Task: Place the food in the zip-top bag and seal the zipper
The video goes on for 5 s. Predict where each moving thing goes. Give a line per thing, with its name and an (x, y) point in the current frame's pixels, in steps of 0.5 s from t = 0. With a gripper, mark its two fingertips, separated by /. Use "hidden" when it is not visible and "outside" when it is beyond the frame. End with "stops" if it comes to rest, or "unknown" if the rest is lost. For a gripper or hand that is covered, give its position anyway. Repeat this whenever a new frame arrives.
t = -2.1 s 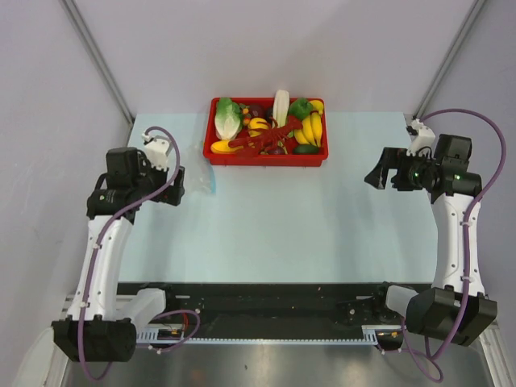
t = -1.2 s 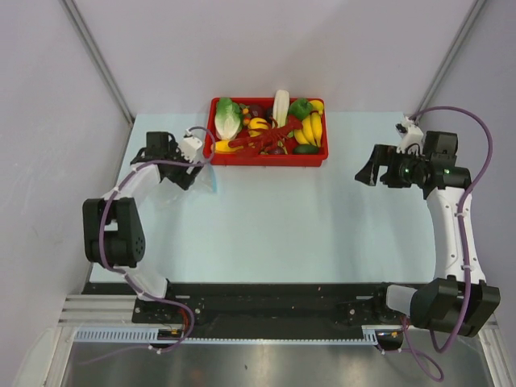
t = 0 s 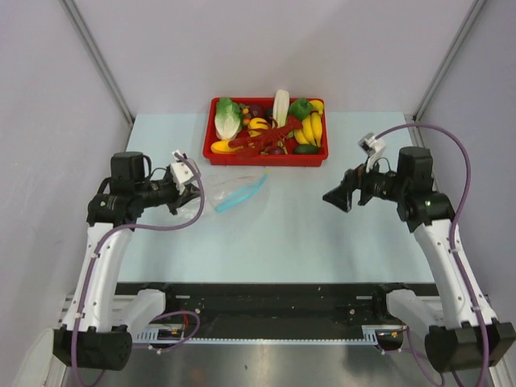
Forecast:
clear zip-top bag with blue zipper: (223, 194) (229, 207) (227, 217) (224, 220) (243, 218) (301, 209) (356, 196) (346, 200) (329, 190) (332, 187) (336, 187)
robot's left gripper: (202, 193)/(202, 193) (217, 204)/(217, 204) (220, 207)/(220, 207) (220, 208)/(220, 208) (219, 194)/(224, 204) (225, 157)/(242, 177) (261, 164)/(276, 188) (305, 181)/(317, 197) (318, 180)/(329, 189) (325, 178)/(334, 187) (335, 183)/(337, 186)
robot's right gripper: (323, 196)/(340, 182) (286, 230)/(288, 198) (271, 219)/(273, 198) (263, 219)/(265, 201) (269, 203)/(269, 203) (348, 195)/(348, 195) (367, 203)/(367, 203) (341, 192)/(341, 192) (332, 186)/(332, 186) (337, 183)/(337, 183) (341, 182)/(341, 182)

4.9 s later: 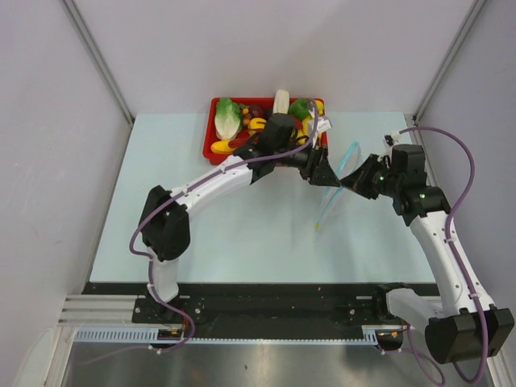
clear zip-top bag with blue zipper: (335, 186) (337, 189) (339, 192) (330, 191) (325, 188) (326, 187) (327, 187) (325, 187) (321, 186) (316, 177) (312, 184)
green lettuce head: (228, 119) (228, 119) (228, 119) (228, 119) (228, 119) (228, 119) (229, 119) (228, 114) (238, 87) (314, 108) (342, 152)
robot's left gripper: (335, 177)/(341, 185) (321, 171)/(321, 171) (318, 177)/(318, 177) (306, 179)/(307, 179) (261, 121)/(281, 125) (215, 106)/(238, 107) (220, 120)/(233, 122) (224, 112)/(224, 112) (228, 85)/(228, 85) (300, 113)/(300, 113) (327, 157)/(327, 157)
robot's right gripper: (340, 182)/(340, 182) (359, 193)/(359, 193) (360, 197)/(360, 197) (346, 193)/(346, 193) (344, 188)/(344, 188) (344, 186)/(344, 186) (346, 186)/(346, 186) (344, 186)/(344, 186) (334, 177)/(334, 177) (330, 173)/(330, 173) (331, 179)/(331, 179)

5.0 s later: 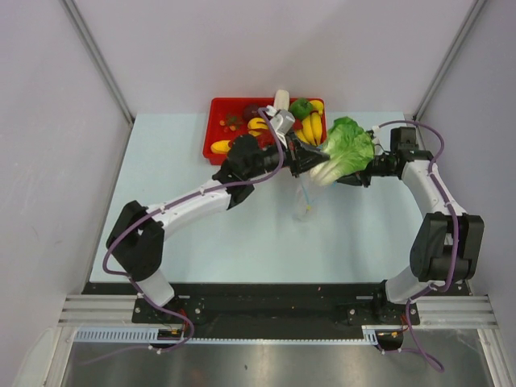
clear zip-top bag with blue zipper: (312, 184) (314, 189) (313, 190) (313, 200) (320, 201) (325, 209) (327, 214) (331, 215) (332, 216) (331, 214) (326, 208)
green lettuce head: (343, 151) (326, 169) (318, 180) (318, 191) (322, 191) (325, 200) (327, 206) stops
robot's left gripper: (328, 154)/(328, 154) (312, 174)/(312, 174) (308, 185)/(308, 185) (306, 206)/(306, 206) (310, 203)/(309, 204) (286, 175)/(292, 192) (289, 201)/(294, 205) (302, 213)/(306, 215) (305, 209)/(309, 213) (312, 211)/(312, 211) (313, 197)/(313, 197)
robot's right gripper: (331, 179)/(331, 179) (336, 183)/(336, 183) (338, 183)/(338, 183) (336, 187)/(336, 187) (334, 188)/(334, 188) (336, 200)/(336, 200) (339, 204)/(339, 204) (341, 206)/(341, 206) (342, 206)/(342, 206) (345, 206)/(345, 206) (342, 209)/(350, 210)

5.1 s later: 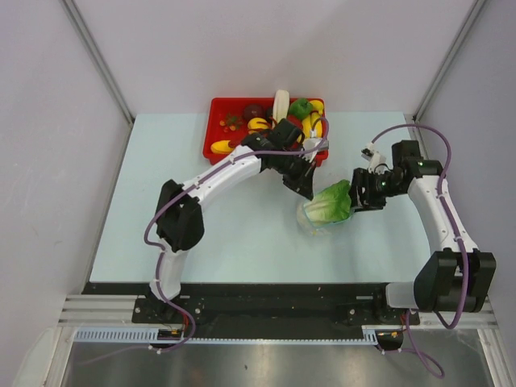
clear zip-top bag with blue zipper: (325, 207) (322, 202) (317, 195) (311, 187) (305, 184) (309, 181) (320, 169) (333, 156) (338, 166) (338, 154) (351, 166)
green lettuce head: (329, 205) (327, 206) (326, 211) (315, 206) (311, 202) (314, 199) (325, 185) (339, 170) (340, 182) (345, 166) (356, 174)
robot's left gripper: (312, 198)/(312, 198) (309, 196)/(309, 196) (314, 196)/(314, 196) (313, 195)/(313, 195) (305, 194)/(305, 194) (314, 195)/(314, 195) (319, 194)/(319, 194) (326, 187)/(326, 187) (346, 197)/(346, 197) (349, 188)/(349, 188) (345, 177)/(345, 177)
robot's right gripper: (341, 208)/(352, 209) (336, 187)/(351, 180) (316, 211)/(319, 205) (309, 211)/(318, 201) (328, 194)/(343, 198) (314, 202)/(323, 220) (313, 191)/(316, 207) (331, 178)/(332, 181) (334, 193)/(335, 194) (330, 174)/(331, 174) (334, 189)/(347, 181)

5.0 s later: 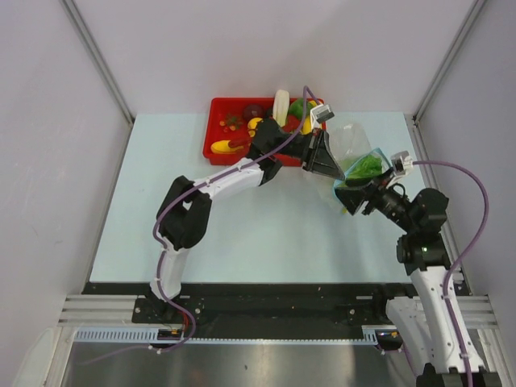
clear zip-top bag with blue zipper: (352, 165) (346, 175) (337, 196) (329, 185) (323, 193) (335, 191) (324, 196) (325, 194) stops
green lettuce head: (357, 173) (347, 186) (338, 202) (332, 193) (325, 200) (336, 201) (320, 207) (324, 208) stops
robot's left gripper: (345, 178)/(345, 178) (344, 179)/(344, 179) (341, 174)/(341, 174) (335, 171)/(335, 171) (334, 170)/(334, 170) (312, 173)/(312, 173) (307, 177)/(307, 177) (296, 152)/(306, 162) (275, 96)/(295, 108) (242, 119)/(261, 124) (218, 120)/(234, 124)
robot's right gripper: (334, 188)/(346, 180) (346, 202)/(358, 195) (372, 194)/(393, 199) (361, 208)/(376, 214) (362, 201)/(362, 201) (361, 176)/(361, 176) (348, 184)/(348, 184) (345, 181)/(345, 181) (353, 179)/(353, 179) stops

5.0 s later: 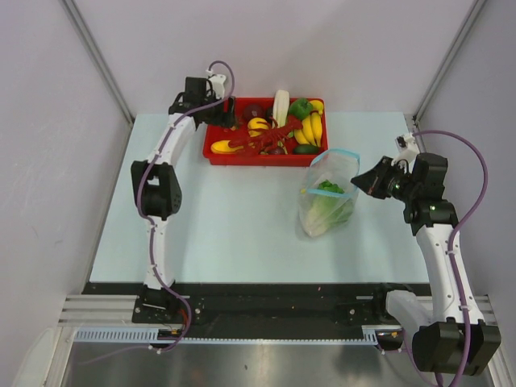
oblong yellow mango: (227, 147) (227, 147) (228, 147) (228, 143) (226, 112) (303, 153) (321, 186) (320, 212) stops
round yellow lemon: (258, 127) (258, 127) (258, 128) (258, 128) (258, 128) hidden hidden (258, 128) (258, 128) (257, 128) (240, 130)
robot's left gripper: (218, 119)/(235, 123) (209, 133)/(219, 145) (221, 137)/(229, 152) (223, 141)/(227, 149) (212, 108)/(219, 117) (311, 147)/(316, 157) (313, 173)/(324, 188) (251, 115)/(269, 121) (240, 125)/(258, 124) (246, 124)/(263, 122) (227, 132)/(244, 131)

